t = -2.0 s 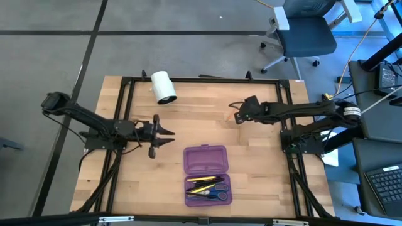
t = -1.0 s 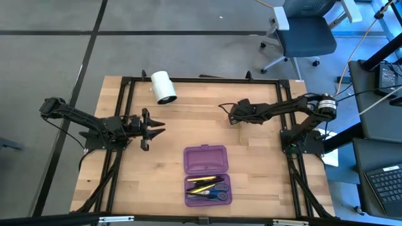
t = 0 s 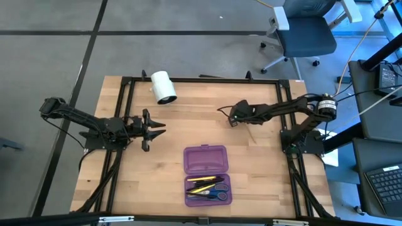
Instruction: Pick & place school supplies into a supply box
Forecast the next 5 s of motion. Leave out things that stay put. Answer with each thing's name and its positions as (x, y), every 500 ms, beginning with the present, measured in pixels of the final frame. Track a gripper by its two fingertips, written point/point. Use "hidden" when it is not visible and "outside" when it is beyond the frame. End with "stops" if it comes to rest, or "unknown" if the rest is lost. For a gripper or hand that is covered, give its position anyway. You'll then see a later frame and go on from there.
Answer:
yellow pencil: (248, 130) (247, 137) (241, 143) (234, 147) (228, 151) stops
robot's right gripper: (240, 116)/(241, 115) (238, 122)/(238, 122) (234, 134)/(235, 133) (232, 138)/(234, 136) (230, 144)/(232, 140) (226, 146)/(231, 137) (221, 136)/(226, 128) (216, 139)/(222, 132) (217, 138)/(223, 132) stops

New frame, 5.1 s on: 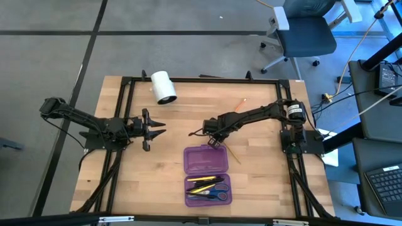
yellow pencil: (230, 151) (230, 151) (233, 148) (235, 146) (235, 144) (235, 143) (235, 143) (234, 143) (232, 144) (229, 150) (217, 177)
robot's right gripper: (219, 137)/(221, 134) (219, 137)/(221, 134) (220, 136)/(220, 135) (220, 140)/(221, 138) (221, 142)/(222, 140) (222, 141)/(223, 139) (222, 139)/(222, 138) (222, 140)/(223, 139) (225, 139)/(225, 139) (222, 144)/(222, 143) (197, 175)/(197, 174)

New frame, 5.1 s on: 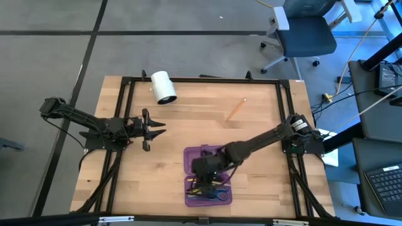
yellow pencil: (214, 183) (213, 187) stops
orange pen: (236, 109) (236, 109) (236, 109) (236, 109) (236, 109) (236, 109) (236, 109) (236, 109) (237, 109) (251, 116) (251, 125)
robot's right gripper: (197, 180)/(197, 178) (195, 186)/(195, 185) (197, 186)/(197, 184) (203, 171)/(203, 165) (231, 119)/(234, 115) (241, 90)/(246, 90) (242, 96)/(246, 96) (241, 101)/(245, 102) (243, 102)/(247, 102) (244, 106)/(244, 105) (236, 123)/(237, 122)

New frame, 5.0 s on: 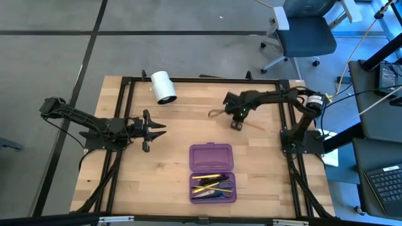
orange pen: (251, 125) (250, 131) (248, 132) (247, 132) (247, 132) (247, 133) (247, 133) (247, 133) (241, 136) (233, 144) (233, 144)
robot's right gripper: (236, 123)/(237, 122) (233, 134)/(233, 132) (230, 134)/(231, 132) (229, 134)/(230, 131) (228, 134)/(229, 130) (230, 133)/(230, 132) (230, 132)/(230, 132) (229, 133)/(229, 132) (222, 136)/(222, 135) (226, 140)/(226, 139) (219, 130)/(220, 126)

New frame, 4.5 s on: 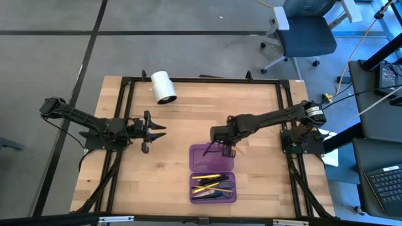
robot's right gripper: (226, 140)/(226, 139) (219, 130)/(220, 126) (215, 132)/(219, 124) (216, 134)/(220, 128) (218, 133)/(220, 130) (219, 132)/(220, 131) (225, 137)/(225, 135) (224, 137)/(224, 135) stops

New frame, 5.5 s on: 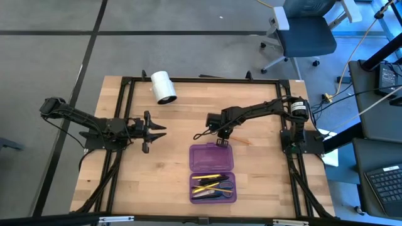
orange pen: (237, 139) (237, 139) (238, 139) (238, 138) (239, 137) (239, 137) (239, 138) (239, 138) (231, 153) (219, 176) (215, 184)
robot's right gripper: (222, 136)/(222, 134) (221, 135)/(221, 133) (220, 135)/(220, 133) (222, 136)/(222, 135) (222, 136)/(222, 135) (221, 134)/(221, 134) (222, 136)/(222, 135) (224, 137)/(224, 136) (214, 147)/(214, 147) (199, 170)/(199, 170) (199, 178)/(199, 177)

